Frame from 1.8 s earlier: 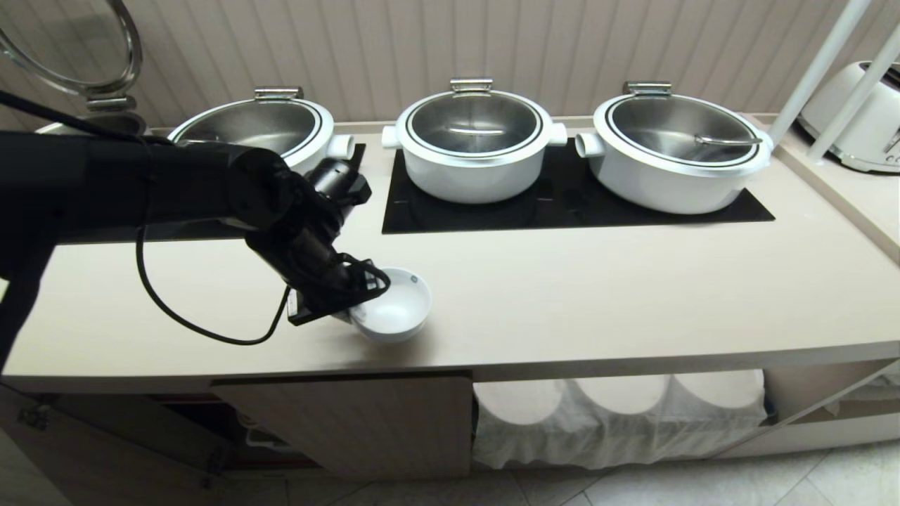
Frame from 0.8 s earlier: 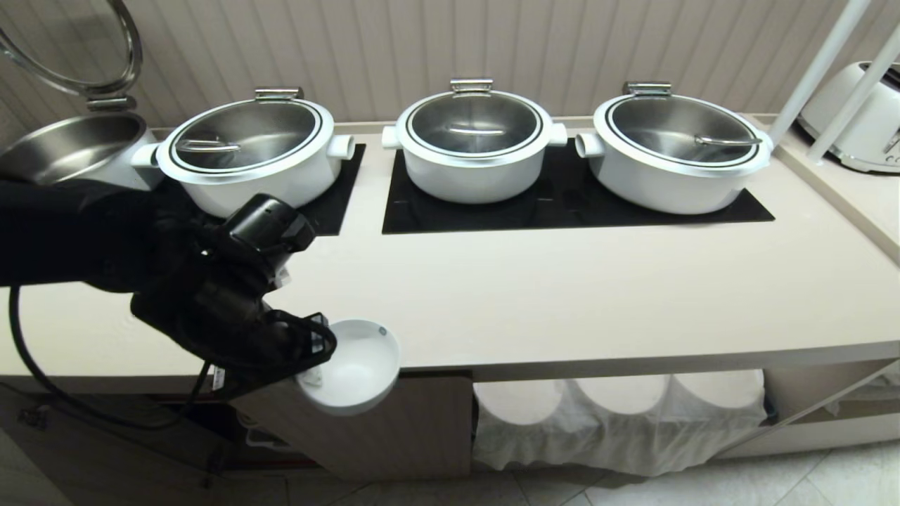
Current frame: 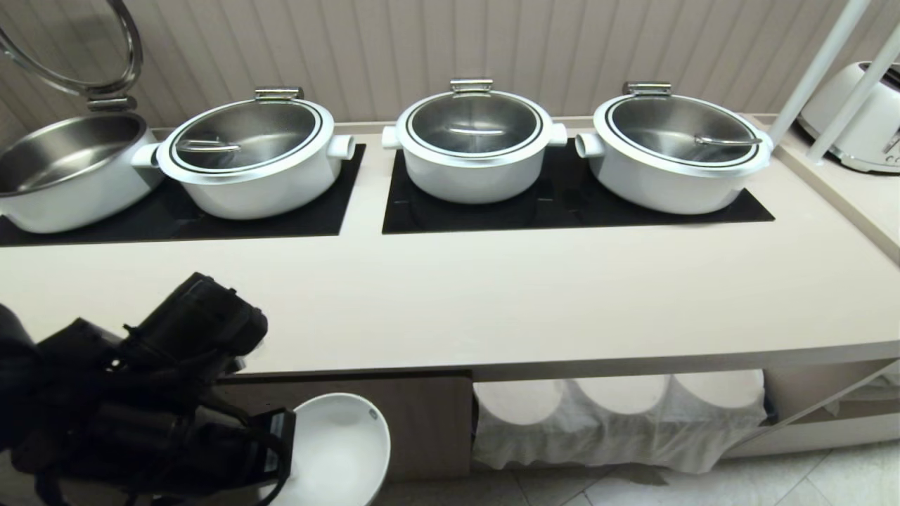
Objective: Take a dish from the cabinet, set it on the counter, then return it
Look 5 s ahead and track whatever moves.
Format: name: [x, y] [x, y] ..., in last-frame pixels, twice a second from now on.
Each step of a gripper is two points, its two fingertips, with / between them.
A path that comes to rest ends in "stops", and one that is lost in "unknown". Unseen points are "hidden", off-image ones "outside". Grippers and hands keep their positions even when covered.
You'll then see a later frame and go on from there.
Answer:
white bowl: [326, 454] [303, 489] [290, 505] stops
robot's left gripper: [280, 460]/[289, 457] outside outside outside outside outside outside outside outside outside outside

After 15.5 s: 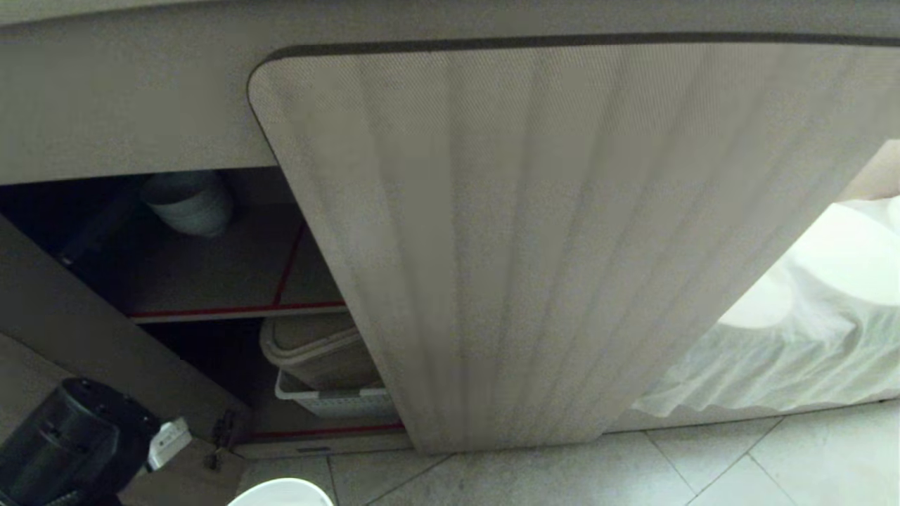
white bowl: [276, 505] [276, 505] [273, 505] [271, 505] [272, 498] [267, 478] [271, 439] [276, 401] [281, 391] [284, 372] [283, 352]
robot's left gripper: outside outside outside outside outside/[243, 505] [227, 499]/[235, 494] [239, 448]/[245, 442] [245, 420]/[252, 414] [247, 416]/[254, 411] [254, 394]/[260, 389] [256, 375]/[261, 368]

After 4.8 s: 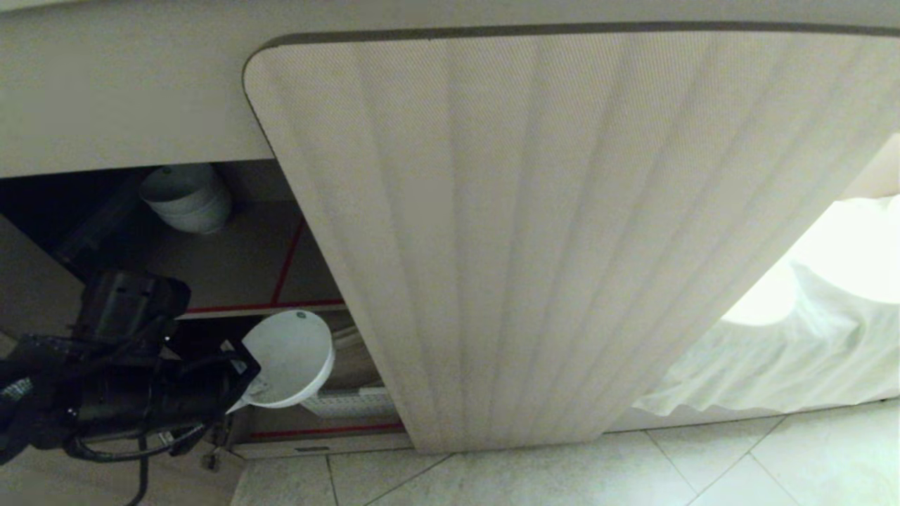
white bowl: [283, 360] [283, 341] [283, 322] [285, 313] [290, 309] [293, 304] [292, 294] [286, 278] [284, 267] [287, 262] [290, 260]
robot's left gripper: [254, 386]/[259, 380] [258, 364]/[263, 358] [254, 346]/[259, 340] [256, 341]/[261, 335] [261, 339]/[266, 333] [266, 333]/[271, 327] [263, 324]/[267, 318] [257, 313]/[260, 307] [260, 298]/[263, 292] [261, 293]/[264, 287] [267, 292]/[270, 286]

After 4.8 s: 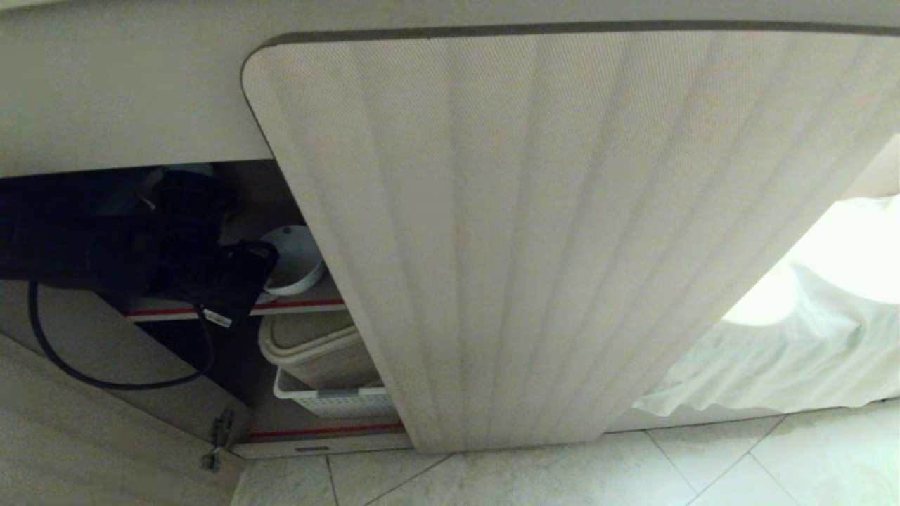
robot's left gripper: [264, 291]/[267, 286] [273, 290]/[276, 285] [273, 290]/[276, 285] [272, 286]/[274, 281] [273, 282]/[276, 276] [273, 274]/[276, 269] [268, 275]/[271, 269] [256, 285]/[259, 279] [254, 282]/[257, 276] [258, 287]/[261, 281] [259, 288]/[262, 282]

